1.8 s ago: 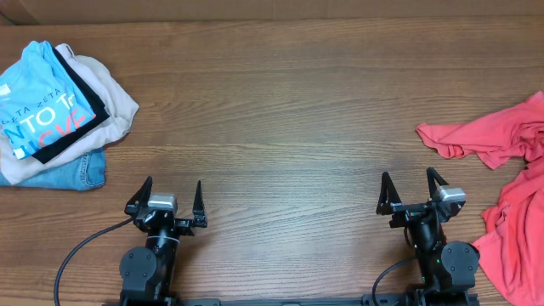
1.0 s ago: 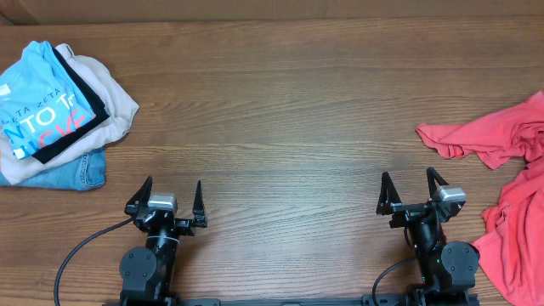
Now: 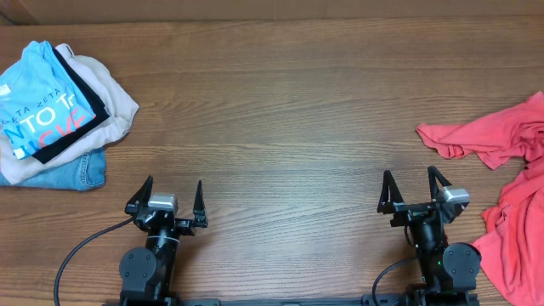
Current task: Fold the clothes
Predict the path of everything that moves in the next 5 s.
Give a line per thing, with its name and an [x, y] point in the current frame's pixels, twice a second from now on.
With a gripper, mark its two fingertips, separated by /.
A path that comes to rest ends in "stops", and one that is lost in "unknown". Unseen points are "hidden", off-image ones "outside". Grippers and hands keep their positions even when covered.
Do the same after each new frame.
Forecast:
red soccer T-shirt: [515, 194] [515, 194] [515, 194] [515, 194] [515, 194] [502, 177] [435, 161] [394, 157] [393, 157] stops
robot's left gripper: [153, 178]/[199, 182] [138, 170]/[189, 174] [147, 151]/[196, 156] [160, 151]/[206, 156] [160, 149]/[206, 154] [160, 147]/[206, 152] [160, 147]/[206, 152] [159, 143]/[205, 148] stops
robot's right gripper: [386, 172]/[428, 168] [404, 159]/[450, 161] [403, 123]/[447, 131] [427, 113]/[465, 128] [429, 129]/[453, 140] [421, 119]/[421, 119] [278, 107]/[278, 107] [297, 87]/[323, 82] [391, 78]/[415, 84] [377, 94]/[397, 98] [385, 91]/[386, 91]

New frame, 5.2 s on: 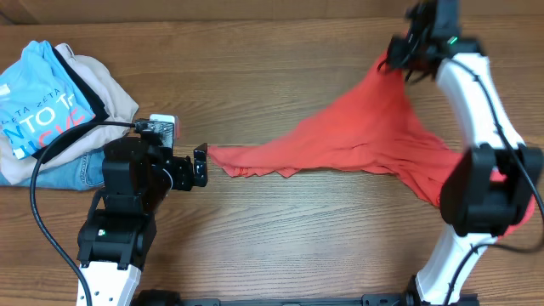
red soccer T-shirt: [388, 146] [370, 110] [366, 116] [349, 130] [335, 145] [330, 151] [330, 151] [330, 151] [330, 151] [330, 151] [342, 136]
robot's left gripper: [158, 141]/[205, 146] [158, 141]/[204, 146] [157, 135]/[204, 140] [156, 129]/[203, 134] [158, 138]/[204, 143] [194, 169]/[234, 179] [225, 186]/[255, 198] [235, 186]/[260, 197] [243, 190]/[257, 196] [251, 193]/[251, 193] [263, 99]/[263, 99]
robot's right gripper: [395, 45]/[396, 45] outside [376, 29]/[376, 29] [278, 91]/[279, 90] [295, 87]/[316, 73] [352, 58]/[381, 51] [357, 57]/[387, 50] [357, 57]/[387, 51] [357, 57]/[387, 51] [357, 57]/[387, 51] [371, 58]/[402, 55]

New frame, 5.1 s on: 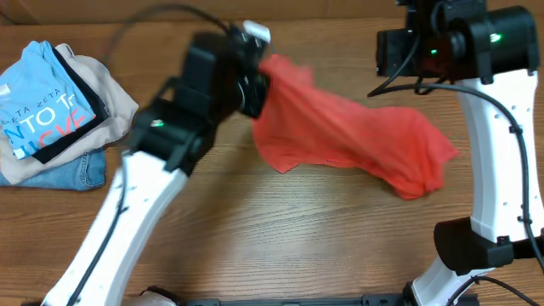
red soccer T-shirt: [345, 132] [277, 117] [243, 101] [239, 94] [240, 93] [234, 93] [229, 92] [232, 91] [272, 80] [364, 61] [357, 104]
robot's left gripper: [257, 66]/[257, 66] outside outside outside outside outside outside outside outside outside outside
robot's right gripper: [377, 60]/[411, 59] [358, 96]/[389, 96] [315, 140]/[343, 135] [269, 140]/[294, 126] [271, 116]/[300, 100] [268, 118]/[290, 105] [256, 107]/[272, 96] [265, 103]/[265, 103] [390, 26]/[390, 26] outside [438, 55]/[438, 55]

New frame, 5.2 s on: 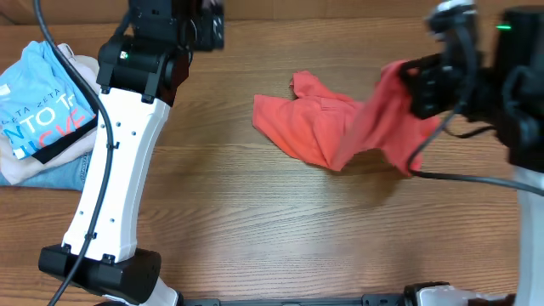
red soccer T-shirt: [354, 121] [338, 128] [324, 129] [319, 132] [316, 134] [316, 134] [316, 134] [316, 134] [307, 132] [284, 128] [271, 131]
robot's left gripper: [165, 19]/[216, 23] [191, 76]/[230, 83] [179, 80]/[220, 87] [177, 80]/[218, 87] [179, 99]/[220, 105] [218, 145]/[251, 152] [236, 156]/[266, 162] [245, 161]/[260, 164] [245, 138]/[245, 138] [151, 100]/[151, 100] [131, 120]/[131, 120]
robot's right gripper: [384, 75]/[384, 74] [295, 96]/[295, 96] [239, 115]/[239, 115] [218, 132]/[223, 129] [291, 89]/[305, 85] [384, 62]/[405, 65] [381, 64]/[403, 67] [382, 67]/[403, 70] [382, 66]/[403, 70] [386, 88]/[410, 92] [338, 151]/[359, 154]

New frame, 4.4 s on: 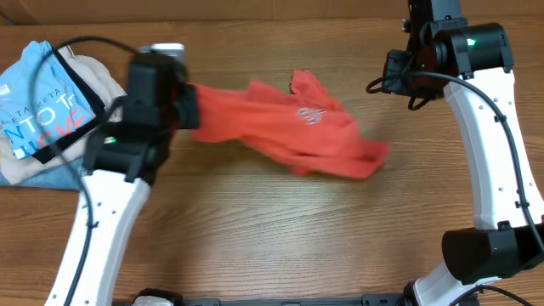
red soccer T-shirt: [287, 128] [273, 131] [259, 134] [248, 136] [249, 136] [233, 95] [255, 88] [249, 63] [244, 38] [238, 13] [255, 48]
robot's left gripper: [171, 94]/[171, 94] [131, 120]/[131, 119] [131, 120]/[131, 120] [131, 120]/[131, 120] [131, 118]/[131, 118] [89, 36]/[89, 36] [43, 40]/[43, 40] [79, 17]/[79, 16] outside outside [194, 96]/[194, 96]
robot's right gripper: [386, 84]/[409, 87] [351, 135]/[372, 138] [320, 190]/[338, 193] [324, 189]/[329, 189] [341, 175]/[341, 175] [394, 54]/[394, 54] [474, 12]/[474, 12] outside outside outside [433, 88]/[433, 88]

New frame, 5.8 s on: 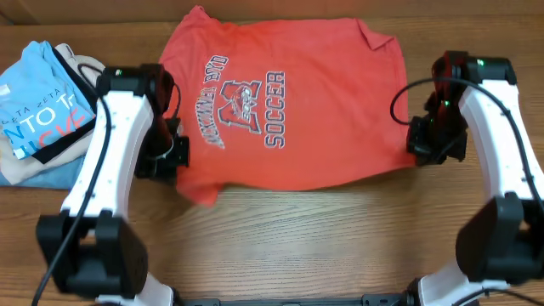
red soccer T-shirt: [282, 105] [280, 118] [277, 130] [275, 135] [275, 131] [275, 126] stops
robot's left gripper: [174, 184]/[174, 184] [164, 218]/[164, 218] [155, 227]/[156, 226] [162, 186]/[162, 186] [156, 159]/[156, 159] [158, 143]/[158, 143] [162, 135]/[162, 135] [163, 132]/[164, 132] [161, 125]/[163, 124] [152, 152]/[178, 141] [164, 164]/[180, 158]
robot's right gripper: [417, 165]/[417, 166] [420, 193]/[421, 193] [431, 198]/[431, 199] [428, 169]/[428, 169] [418, 146]/[418, 146] [417, 132]/[417, 132] [411, 128]/[411, 128] [411, 120]/[411, 120] [406, 127]/[409, 128] [399, 131]/[418, 138] [398, 141]/[418, 148]

